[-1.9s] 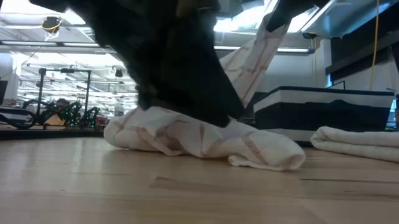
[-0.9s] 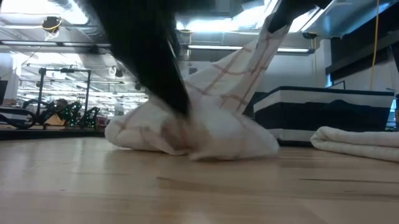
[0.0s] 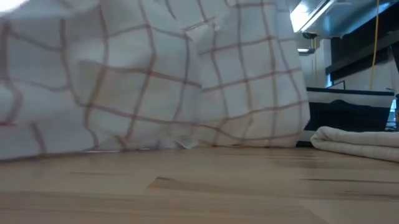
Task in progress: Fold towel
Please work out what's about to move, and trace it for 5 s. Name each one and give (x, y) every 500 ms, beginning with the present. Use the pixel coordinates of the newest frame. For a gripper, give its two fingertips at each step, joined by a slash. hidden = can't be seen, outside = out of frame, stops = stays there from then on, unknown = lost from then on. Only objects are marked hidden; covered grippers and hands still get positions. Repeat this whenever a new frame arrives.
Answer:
white towel with red checks: (159, 78) (180, 89) (193, 98) (195, 104) (196, 110) (196, 113) (193, 112) (187, 109) (175, 108) (151, 110) (128, 112)
robot's left gripper: outside outside outside outside outside (230, 6)/outside outside outside outside (46, 72)/(43, 71) (38, 91)/(37, 91)
robot's right gripper: outside outside outside outside outside outside outside outside (298, 7)/(290, 15) (254, 64)/(252, 67) (238, 110)/(232, 116)

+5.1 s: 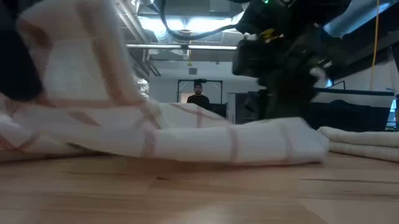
white towel with red checks: (131, 115) (153, 121) (159, 128) (159, 128) (159, 129) (159, 129) (159, 129) (176, 123) (183, 132) (186, 144) (187, 149)
robot's left gripper: (39, 92)/(37, 92) (37, 99)/(34, 99) (41, 98)/(40, 98) (42, 97)/(40, 97) (43, 97)/(40, 97) (42, 97)/(40, 97) (43, 98)/(39, 98) (23, 85)/(18, 84) outside outside outside
robot's right gripper: (264, 120)/(254, 128) outside/(396, 133) outside/(356, 57) (319, 132)/(306, 130) (325, 134)/(311, 137) (329, 137)/(314, 140) (323, 138)/(315, 140) (310, 74)/(309, 75) (338, 53)/(336, 53) outside outside

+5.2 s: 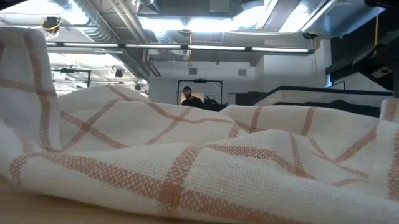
white towel with red checks: (187, 149) (188, 149) (190, 148) (184, 81) (144, 72) (166, 69) (160, 63) (150, 61) (147, 59) (149, 58) (145, 61)
robot's left gripper: outside outside (9, 71)/(8, 71) outside outside outside outside outside outside outside outside
robot's right gripper: outside outside (388, 76)/(383, 77) outside outside outside outside outside outside outside outside

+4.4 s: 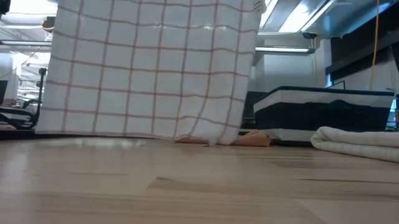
white towel with red checks: (150, 57) (145, 60) (141, 62) (134, 59) hidden (181, 106) (134, 84) (123, 85) (122, 93) (117, 100) (114, 99)
robot's right gripper: outside outside outside outside outside outside outside outside (236, 7)/(236, 7) (212, 27)/(213, 27) (208, 23)/(208, 23)

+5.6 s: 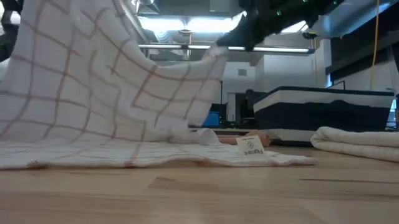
white towel with red checks: (106, 105) (112, 117) (118, 96) (136, 82) (147, 87) (160, 86) (162, 80) (165, 75) (204, 75) (195, 75) (182, 78)
robot's right gripper: (215, 32)/(215, 32) (230, 29)/(230, 29) outside outside outside outside outside outside outside outside outside

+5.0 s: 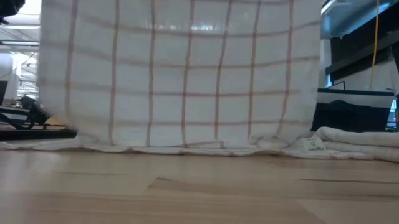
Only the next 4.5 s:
white towel with red checks: (182, 78) (187, 88) (203, 118) (220, 125) (228, 129) stops
robot's left gripper: outside outside (61, 26)/(59, 23) (61, 48)/(55, 39) outside outside outside outside outside outside
robot's right gripper: outside outside (304, 36)/(304, 36) stops

